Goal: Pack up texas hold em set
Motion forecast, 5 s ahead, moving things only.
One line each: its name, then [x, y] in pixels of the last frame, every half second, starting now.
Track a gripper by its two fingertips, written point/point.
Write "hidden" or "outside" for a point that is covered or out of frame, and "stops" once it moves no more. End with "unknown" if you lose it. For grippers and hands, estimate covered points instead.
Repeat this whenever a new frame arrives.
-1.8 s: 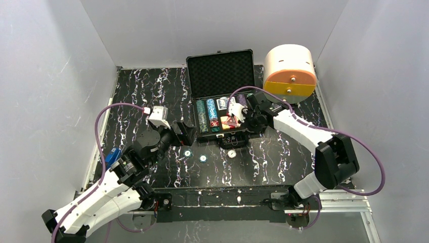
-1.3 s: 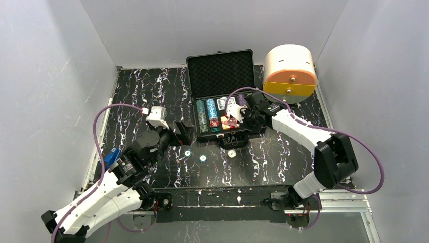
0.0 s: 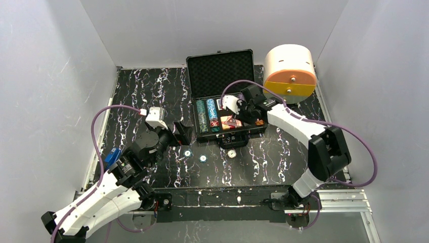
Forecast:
robot's left gripper: [176, 126]/[194, 126] [176, 126]/[194, 126] [175, 127]/[193, 126] [178, 131]/[195, 130] [181, 133]/[198, 132] [184, 134]/[200, 133] [195, 139]/[209, 136] [214, 145]/[221, 141] [220, 145]/[221, 145] [222, 141]/[222, 141] [232, 124]/[232, 124]
robot's right gripper: [245, 120]/[247, 112] [237, 119]/[247, 112] [231, 155]/[248, 151] [226, 154]/[239, 151] [225, 155]/[236, 152] [227, 153]/[234, 152] [216, 143]/[223, 140] [216, 147]/[220, 141] [216, 148]/[220, 142] [216, 148]/[229, 135] [246, 121]/[265, 124]

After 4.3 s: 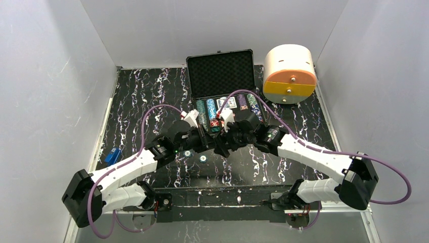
robot's left gripper: [221, 145]/[221, 145] [225, 129]/[226, 129] [245, 123]/[245, 123] [253, 128]/[254, 128] [253, 123]/[253, 124] [252, 119]/[254, 126] [244, 109]/[251, 120] [190, 108]/[210, 110] [157, 128]/[177, 124] [153, 138]/[172, 132] [153, 141]/[172, 134]
robot's right gripper: [214, 150]/[224, 138] [234, 128]/[251, 124] [257, 123]/[276, 130] [270, 123]/[289, 132] [271, 123]/[290, 132] [269, 125]/[288, 134] [265, 124]/[283, 132] [243, 124]/[261, 124] [199, 148]/[216, 143] [197, 157]/[212, 151] [199, 163]/[212, 156]

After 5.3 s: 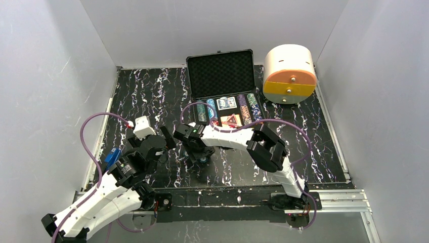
teal poker chip: [203, 158] [203, 158] [205, 157] hidden hidden hidden [176, 157] stops
robot's left gripper: [152, 141]/[172, 134] [153, 142]/[172, 135] [159, 145]/[177, 138] [182, 153]/[194, 148] [191, 154]/[201, 148] [167, 151]/[184, 143] [147, 151]/[161, 141] [143, 155]/[155, 143] [144, 157]/[156, 145] stops
robot's right gripper: [198, 161]/[209, 155] [199, 160]/[208, 156] [200, 158]/[208, 155] [203, 147]/[212, 147] [202, 146]/[210, 148] [197, 147]/[210, 148] [181, 149]/[195, 145] [183, 152]/[194, 147] stops

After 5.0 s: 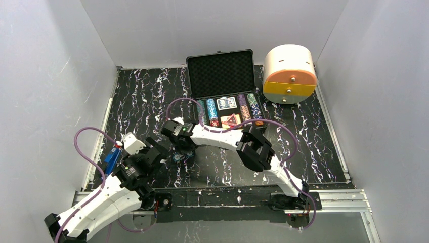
teal poker chip: [189, 154] [189, 154] [190, 154] [198, 152] [204, 150] hidden hidden hidden hidden [201, 148] [210, 147]
robot's left gripper: [147, 157]/[159, 146] [148, 158]/[161, 147] [149, 158]/[162, 147] [157, 159]/[172, 148] [184, 157]/[198, 154] [195, 157]/[203, 152] [199, 155]/[204, 150] [200, 154]/[203, 151] [202, 151]/[203, 150] [203, 151]/[203, 151] [211, 151]/[211, 151]
robot's right gripper: [184, 154]/[193, 149] [182, 153]/[193, 148] [186, 154]/[194, 150] [194, 154]/[202, 151] [200, 149]/[208, 148] [199, 149]/[207, 149] [197, 148]/[205, 149] [196, 148]/[204, 149] [196, 147]/[204, 148] [194, 147]/[207, 149] [212, 132]/[223, 135]

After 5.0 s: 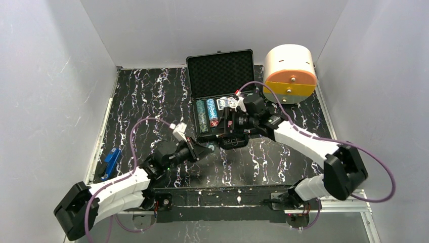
teal poker chip: [211, 147] [222, 148] [221, 150] [219, 149] hidden hidden hidden hidden hidden hidden hidden
robot's left gripper: [213, 151]/[213, 151] [222, 151]/[222, 151] [222, 154]/[222, 154] [220, 150]/[222, 156] [185, 135]/[198, 140] [179, 137]/[195, 139] [177, 136]/[193, 137] [171, 138]/[187, 136] [140, 136]/[158, 125] [122, 142]/[139, 128] [122, 143]/[139, 129]
robot's right gripper: [212, 132]/[222, 134] [217, 142]/[218, 137] [222, 153]/[222, 147] [220, 147]/[220, 147] [214, 130]/[214, 130] [215, 126]/[215, 126] [216, 127]/[217, 123] [209, 126]/[215, 115] [181, 142]/[192, 132] [172, 161]/[184, 150] [173, 158]/[181, 151]

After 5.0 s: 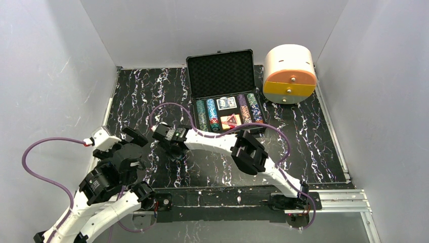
teal poker chip: [177, 158] [177, 158] [184, 153] [190, 145] hidden hidden hidden hidden [216, 146] hidden hidden
robot's left gripper: [122, 143]/[139, 129] [125, 143]/[142, 130] [145, 150]/[162, 139] [177, 156]/[190, 150] [187, 149]/[194, 145] [187, 146]/[188, 145] [189, 147]/[189, 147] [207, 142]/[207, 142] [216, 147]/[216, 147] [213, 145]/[214, 147] [170, 133]/[185, 133]
robot's right gripper: [173, 158]/[181, 151] [176, 157]/[183, 152] [179, 146]/[187, 142] [185, 143]/[193, 141] [182, 143]/[190, 144] [181, 143]/[189, 144] [181, 141]/[196, 143] [206, 135]/[212, 129] [213, 142]/[213, 139] [213, 141]/[213, 141] [211, 125]/[211, 125]

